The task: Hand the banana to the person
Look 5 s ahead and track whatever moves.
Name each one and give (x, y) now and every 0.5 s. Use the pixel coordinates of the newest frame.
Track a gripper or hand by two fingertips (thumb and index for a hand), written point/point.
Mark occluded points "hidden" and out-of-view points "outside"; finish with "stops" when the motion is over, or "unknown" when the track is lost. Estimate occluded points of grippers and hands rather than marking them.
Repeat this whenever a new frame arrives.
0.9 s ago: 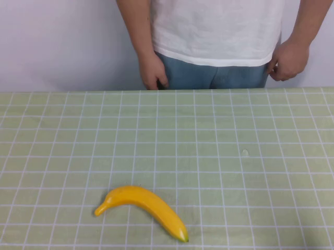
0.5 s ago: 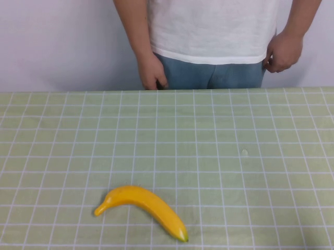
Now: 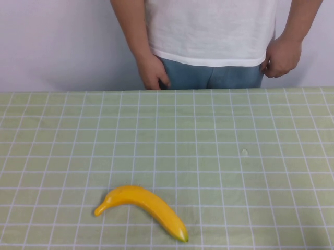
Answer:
yellow banana: (146, 205) (146, 205) (146, 205) (146, 205) (146, 205) (146, 205) (146, 205) (147, 206) (151, 195) (156, 141) (162, 106)
black robot gripper: outside outside outside outside outside (73, 193)/(64, 205) (121, 198)/(108, 216) (135, 205)/(124, 224) (132, 198)/(124, 219) (132, 154)/(124, 180) (141, 117)/(132, 142)
human hand on the left: (169, 86)/(159, 93) (170, 88)/(159, 94) (170, 87)/(160, 93) (170, 86)/(161, 92) (171, 86)/(162, 92) (172, 86)/(162, 92) (171, 86)/(161, 92) (171, 85)/(162, 92) (188, 86)/(196, 101) (154, 86)/(180, 134) (139, 89)/(160, 132)
human hand on the right: (261, 70)/(266, 74) (264, 68)/(269, 72) (263, 67)/(269, 71) (262, 67)/(268, 71) (263, 66)/(268, 70) (264, 65)/(269, 69) (262, 66)/(268, 70) (263, 66)/(269, 69) (263, 66)/(268, 70) (266, 64)/(272, 68) (268, 64)/(273, 67)

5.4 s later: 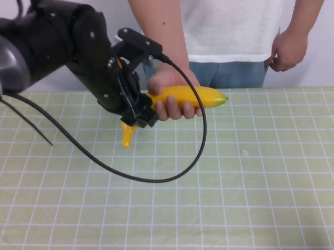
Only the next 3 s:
black robot gripper: (150, 104)/(141, 126) (147, 120)/(135, 145) (103, 149)/(97, 176) (74, 187)/(70, 217) (71, 216)/(66, 249) (66, 204)/(65, 246) outside
human hand on the left: (156, 92)/(160, 102) (158, 90)/(163, 90) (163, 90)/(167, 90) (166, 89)/(170, 89) (168, 87)/(171, 87) (162, 88)/(166, 88) (159, 92)/(163, 92)

